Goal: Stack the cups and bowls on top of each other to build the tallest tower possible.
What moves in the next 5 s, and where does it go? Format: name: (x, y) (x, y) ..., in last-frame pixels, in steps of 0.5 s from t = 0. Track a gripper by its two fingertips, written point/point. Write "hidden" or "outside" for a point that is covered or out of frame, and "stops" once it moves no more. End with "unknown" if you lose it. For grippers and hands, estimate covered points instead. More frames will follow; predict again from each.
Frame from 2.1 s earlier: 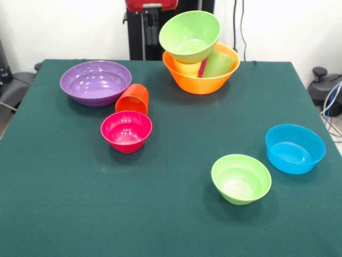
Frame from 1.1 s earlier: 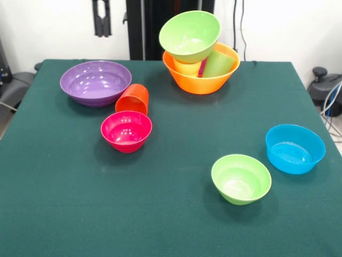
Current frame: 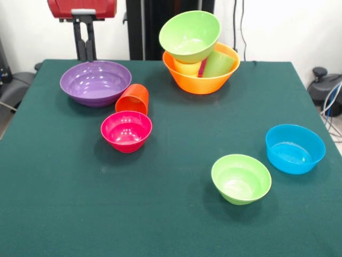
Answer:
robot gripper: (84, 61)/(91, 61) (75, 68)/(82, 68) (74, 76)/(81, 76) (90, 90)/(97, 89) (102, 97)/(109, 96) (105, 98)/(113, 96) (105, 98)/(112, 97) (108, 103)/(116, 101) (111, 108)/(119, 106) (106, 113)/(116, 111) (96, 112)/(127, 104)

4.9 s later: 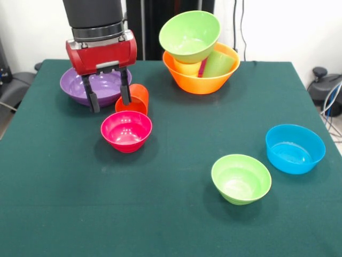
robot gripper: (96, 112)/(127, 104) (96, 111)/(126, 103) (106, 112)/(133, 101) (113, 108)/(136, 94) (112, 96)/(128, 78) (102, 98)/(118, 81) (102, 105)/(119, 87) (111, 111)/(126, 94) (115, 113)/(130, 96) (115, 114)/(130, 96) (113, 113)/(127, 95)

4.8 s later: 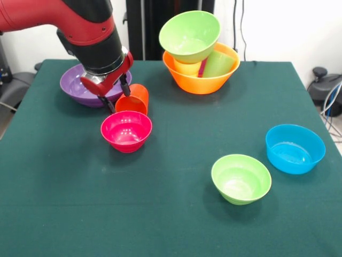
orange cup: (133, 101) (133, 101) (133, 101) (133, 101) (133, 101) (133, 101) (133, 101) (134, 101) (134, 100) (136, 99) (140, 98)
pink bowl: (126, 131) (126, 131) (126, 131) (126, 131) (126, 131) (127, 131) (129, 128) (129, 124) stops
robot gripper: (113, 113)/(127, 95) (113, 112)/(126, 95) (113, 112)/(127, 95) (114, 112)/(129, 94) (120, 112)/(134, 95) (131, 114)/(144, 96) (134, 114)/(148, 96) (128, 109)/(141, 92) (120, 103)/(134, 85) (120, 101)/(133, 83) (123, 103)/(136, 85)

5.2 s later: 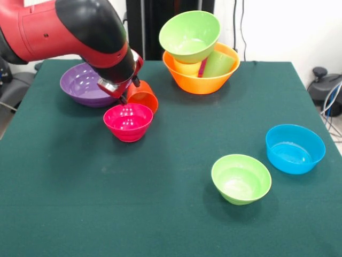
orange cup: (142, 98) (143, 97) (143, 97) (143, 97) (143, 97) (143, 97) (143, 97) (144, 97) (145, 96) (146, 96) (148, 96)
robot gripper: (125, 104)/(137, 86) (126, 104)/(139, 87) (120, 104)/(133, 86) (117, 105)/(131, 87) (121, 107)/(135, 89) (125, 107)/(139, 89) (125, 107)/(140, 89) (130, 108)/(144, 90) (135, 109)/(148, 90) (138, 109)/(151, 90) (143, 108)/(156, 90)

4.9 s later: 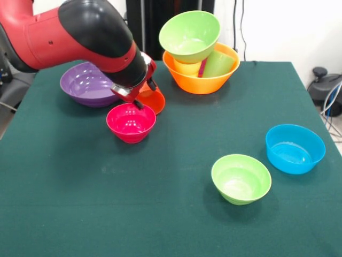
orange cup: (148, 96) (150, 96) (150, 95) (149, 92) (147, 91) (146, 91) (143, 92) (139, 92) (134, 93) (135, 93) (129, 95)
pink bowl: (131, 123) (133, 119) (136, 117) (140, 115) (140, 115) (140, 115) (140, 112) (138, 112) (135, 119) stops
purple bowl: (96, 84) (96, 84) (96, 84) (96, 84) (96, 84) (96, 84) (95, 84) (93, 83) (87, 83) (87, 83) (80, 84)
robot gripper: (142, 108)/(154, 90) (148, 108)/(160, 89) (146, 105)/(158, 86) (143, 97)/(155, 79) (139, 92)/(151, 74) (137, 93)/(150, 74) (139, 99)/(150, 80) (142, 99)/(151, 83) (144, 95)/(149, 89) (145, 95)/(150, 89) (138, 94)/(143, 88)

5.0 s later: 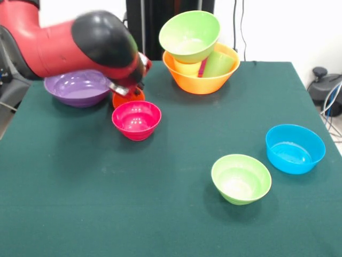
orange cup: (129, 95) (77, 94) (61, 76) (67, 61) (80, 46) (94, 20) (118, 16) (145, 20) (165, 23) (175, 24) (182, 23)
purple bowl: (80, 84) (61, 83) stops
robot gripper: (138, 94)/(143, 88) (88, 92)/(94, 85) (74, 76)/(82, 70) (80, 60)/(88, 56) (95, 43)/(104, 42) (109, 11)/(120, 14) (133, 6)/(143, 10) (159, 10)/(169, 13) (178, 16)/(187, 16) (187, 19)/(195, 17) (194, 19)/(201, 16)

